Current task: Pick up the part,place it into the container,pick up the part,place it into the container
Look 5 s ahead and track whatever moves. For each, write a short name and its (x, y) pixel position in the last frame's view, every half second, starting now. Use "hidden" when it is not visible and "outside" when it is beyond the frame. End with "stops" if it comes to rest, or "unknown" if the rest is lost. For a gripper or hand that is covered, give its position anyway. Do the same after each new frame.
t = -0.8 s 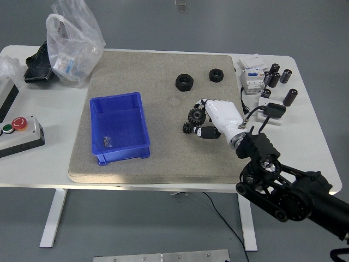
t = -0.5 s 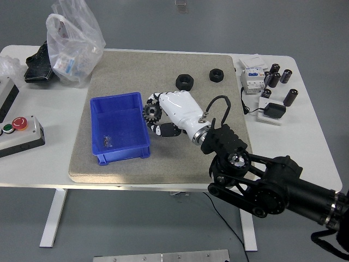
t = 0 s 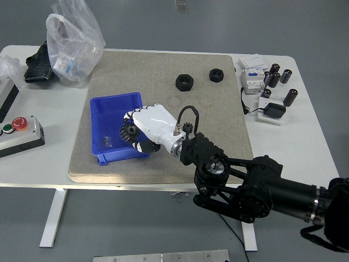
large black gear: (130, 132) (119, 147) stops
small black gear: (188, 128) hidden hidden (188, 128) (188, 129) (153, 123) (123, 122) (121, 130) (119, 140) stops

